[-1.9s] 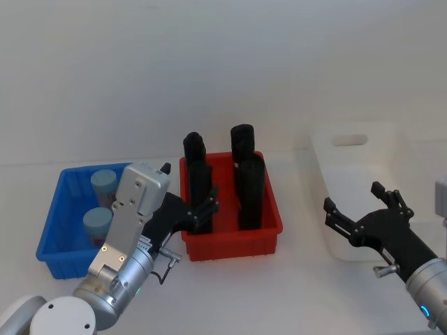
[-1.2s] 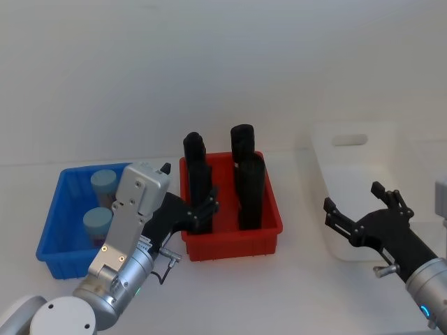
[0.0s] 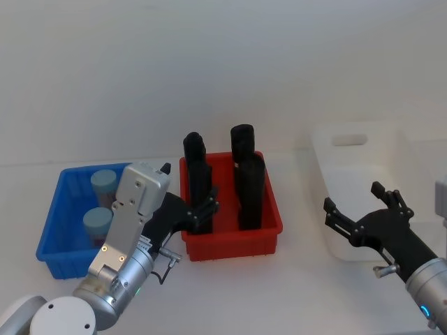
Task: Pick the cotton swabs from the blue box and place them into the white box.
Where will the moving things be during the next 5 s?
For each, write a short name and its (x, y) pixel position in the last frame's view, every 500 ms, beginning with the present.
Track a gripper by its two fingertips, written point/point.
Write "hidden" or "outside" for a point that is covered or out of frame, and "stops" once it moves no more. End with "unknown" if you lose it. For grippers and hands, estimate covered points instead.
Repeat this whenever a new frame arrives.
cotton swab jar with blue lid: (100, 228) (100, 228) (100, 228) hidden hidden hidden hidden (101, 227) (101, 227) (99, 226) (103, 215)
robot's left gripper: (167, 170)/(212, 191) (167, 170)/(212, 191) (160, 163)/(204, 183) (134, 161)/(176, 176) (109, 173)/(150, 183) (90, 188)/(131, 194) (78, 197)/(118, 201) (74, 205)/(114, 208) (74, 209)/(113, 210) (76, 214)/(112, 214) (82, 212)/(108, 212)

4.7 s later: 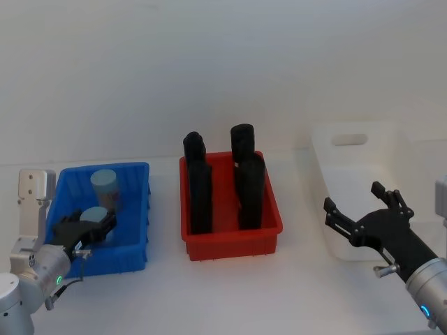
cotton swab jar with blue lid: (98, 226) (106, 208) (115, 190) (149, 170) (184, 166) (201, 166) (207, 167) stops
robot's left gripper: (79, 215)/(110, 215) (85, 202)/(111, 204) (101, 168)/(128, 174) (135, 146)/(161, 155) (176, 140)/(201, 153) (194, 139)/(217, 153) (199, 139)/(222, 154) stops
robot's right gripper: (327, 202)/(372, 186) (327, 202)/(372, 186) (327, 202)/(372, 186) (327, 202)/(372, 186) (327, 202)/(372, 186) (327, 202)/(372, 186) (322, 200)/(367, 183) (291, 199)/(334, 176) (245, 200)/(285, 173) (214, 199)/(255, 170) (198, 195)/(238, 166)

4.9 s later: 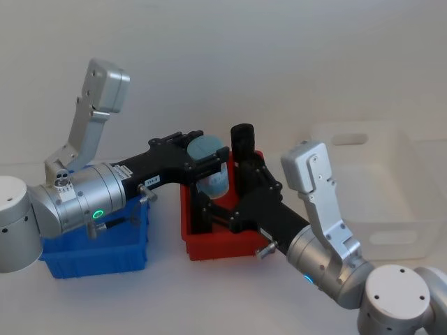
cotton swab jar with blue lid: (209, 167) (208, 167) (208, 167) (207, 166) (214, 165) (248, 160) (298, 153) (338, 152) (367, 156) (373, 171) (371, 220)
robot's right gripper: (200, 196)/(240, 167) (191, 191)/(231, 163) (191, 183)/(219, 164) (190, 180)/(216, 163) (195, 180)/(221, 162) (227, 173)/(255, 158) (281, 163)/(310, 152) (342, 159)/(372, 152) (361, 163)/(390, 159) (355, 167)/(382, 164) (345, 169)/(385, 164)

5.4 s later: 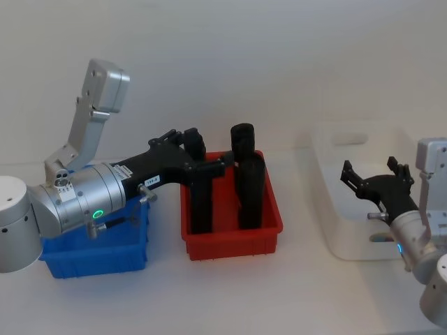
robot's left gripper: (195, 136)/(229, 158) (194, 137)/(228, 160) (187, 148)/(224, 171) (178, 158)/(219, 181) (169, 167)/(214, 189) stops
robot's right gripper: (346, 164)/(388, 159) (350, 160)/(392, 156) (347, 170)/(391, 163) (340, 184)/(384, 173) (329, 200)/(374, 184) (327, 203)/(372, 186) (327, 202)/(372, 186) (318, 202)/(361, 184) (302, 201)/(342, 182) (280, 193)/(317, 173) (257, 187)/(292, 166)

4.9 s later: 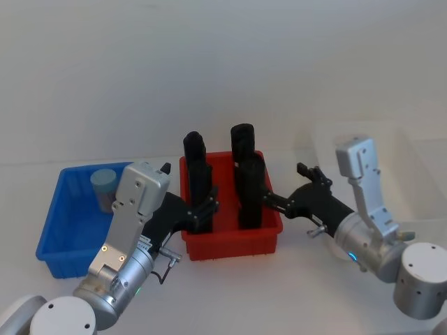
black garbage bag roll: (251, 193) (251, 193) (251, 193) (250, 192) (251, 188) (261, 167) (292, 143) (335, 132) (340, 161) (344, 189) (345, 195)
robot's right gripper: (262, 188)/(297, 167) (245, 185)/(278, 164) (238, 185)/(269, 164) (234, 184)/(255, 170) (237, 177)/(251, 167) (248, 153)/(263, 144) (284, 124)/(302, 117) (336, 109)/(356, 103) (358, 114)/(381, 109) (346, 126)/(387, 116) (345, 128)/(389, 116)

